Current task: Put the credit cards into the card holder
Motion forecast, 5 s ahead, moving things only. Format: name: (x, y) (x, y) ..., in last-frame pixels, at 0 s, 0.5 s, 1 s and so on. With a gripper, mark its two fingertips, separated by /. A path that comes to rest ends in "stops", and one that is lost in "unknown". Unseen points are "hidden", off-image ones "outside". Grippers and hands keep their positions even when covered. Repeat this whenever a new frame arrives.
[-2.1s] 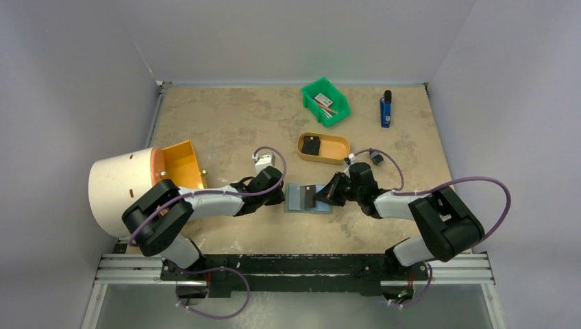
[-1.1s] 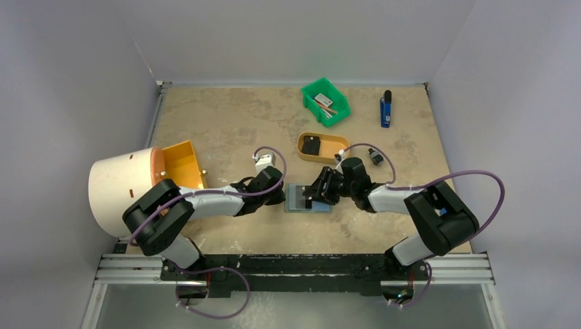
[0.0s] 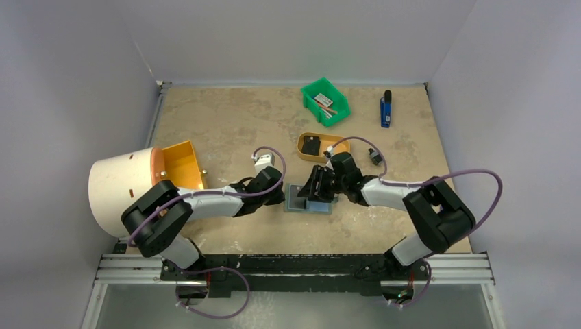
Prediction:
black credit card: (311, 145) (311, 145) (311, 145) (311, 145) (311, 145) (312, 145) (313, 145) (315, 143) (317, 141) (327, 140) (333, 168)
robot's left gripper: (281, 194)/(283, 194) (267, 181)/(278, 179) (268, 179)/(279, 177) (264, 179)/(283, 176) (263, 181)/(282, 179) (263, 181)/(282, 179) (263, 181)/(282, 179) (263, 182)/(282, 179) (263, 182)/(281, 179) (263, 181)/(281, 178) (263, 178)/(285, 172)
robot's right gripper: (298, 194)/(307, 198) (320, 156)/(333, 160) (319, 139)/(332, 144) (313, 139)/(326, 144) (313, 143)/(322, 146) (315, 146)/(320, 148) (318, 147)/(321, 149) (322, 147)/(323, 147) (324, 143)/(324, 143) (331, 128)/(331, 128) (341, 188)/(341, 188)

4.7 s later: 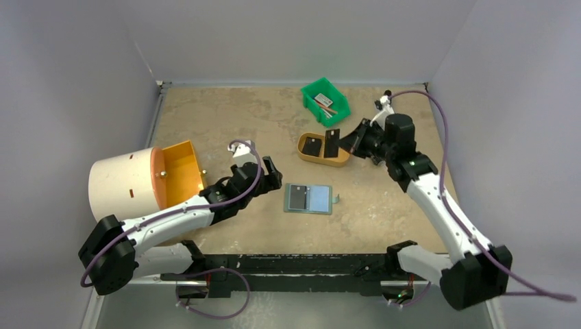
black credit card: (331, 143) (335, 185) (336, 210) (334, 209) (332, 209) (329, 208) (329, 208) (330, 208) (329, 208) (324, 206) (315, 202)
robot's left gripper: (260, 179)/(280, 174) (280, 181)/(301, 178) (298, 187)/(313, 187) (298, 190)/(312, 189) (298, 191)/(312, 191) (303, 189)/(316, 189) (306, 194)/(315, 195) (307, 195)/(309, 195) (306, 194)/(307, 194) (306, 194)/(307, 194) (299, 186)/(309, 186)
robot's right gripper: (337, 142)/(337, 142) (341, 203)/(341, 203) (340, 206)/(340, 206) (338, 204)/(338, 204) (336, 206)/(336, 206) (333, 206)/(333, 206) (333, 206)/(333, 206) (334, 205)/(334, 205) (334, 207)/(334, 207) (327, 203)/(327, 203) (318, 196)/(318, 196)

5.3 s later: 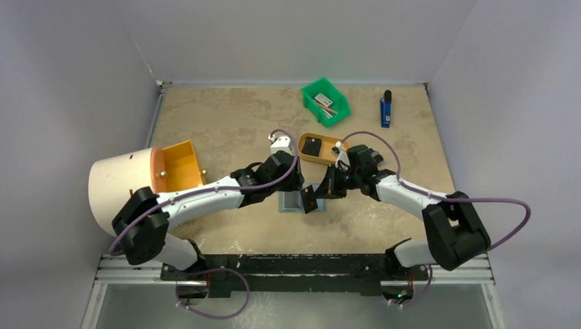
robot's left gripper: (292, 179)/(303, 180) (289, 183)/(295, 184) (291, 189)/(292, 189) (286, 189)/(287, 189) (284, 190)/(285, 190) (279, 191)/(280, 191) (276, 191)/(277, 191) (274, 192)/(275, 192) stops

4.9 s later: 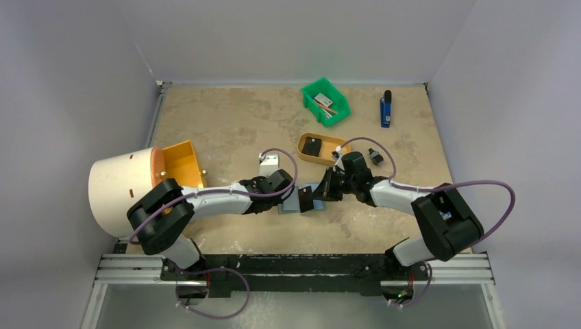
black credit card: (306, 199) (305, 197) (302, 197) (302, 197) (301, 197) (300, 197) (300, 197) (300, 197) (300, 196) (296, 196) (294, 197)
robot's right gripper: (311, 196)/(311, 196) (309, 195)/(309, 195) (307, 195)/(307, 195) (305, 195)/(305, 195) (306, 197)/(306, 197) (305, 196)/(305, 196) (306, 196)/(306, 196) (305, 196)/(305, 196) (306, 195)/(306, 195) (300, 194)/(300, 194) (296, 193)/(303, 197)

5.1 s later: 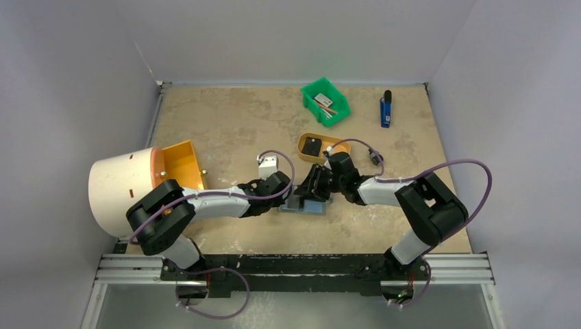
robot's left gripper: (277, 196)/(278, 196) (277, 198)/(278, 198) (272, 193)/(274, 192) (280, 183)/(281, 183) (277, 177)/(278, 176) (273, 179)/(275, 179) stops
robot's right gripper: (294, 193)/(301, 196) (291, 193)/(298, 197) (295, 188)/(307, 192) (315, 164)/(328, 167) (320, 141)/(333, 146) (313, 145)/(325, 151) (315, 146)/(321, 150) (314, 147)/(320, 151) (312, 146)/(320, 151) (315, 148)/(321, 152) (319, 149)/(322, 152)

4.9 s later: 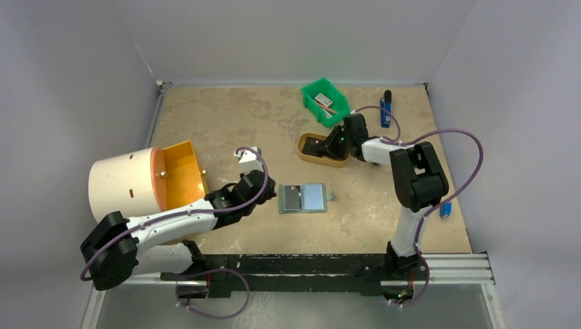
black credit card: (314, 147) (317, 147) (318, 146) (316, 142) (324, 136) (322, 134) (328, 194) (327, 201) (325, 205) (323, 204) (330, 204)
robot's left gripper: (273, 182)/(274, 182) (273, 183)/(274, 183) (273, 183)/(274, 183) (273, 183)/(274, 183) (272, 182)/(273, 181) (272, 181)/(274, 181) (289, 182)/(290, 182) (296, 186)/(299, 186) (302, 190)/(306, 190) stops
robot's right gripper: (318, 149)/(322, 152) (321, 150)/(323, 151) (322, 146)/(323, 146) (319, 141)/(319, 141) (329, 136)/(329, 136) (329, 135)/(329, 135) (333, 194)/(333, 194) (331, 204)/(331, 204) (330, 203)/(330, 203) (328, 203)/(328, 203) (335, 202)/(335, 202)

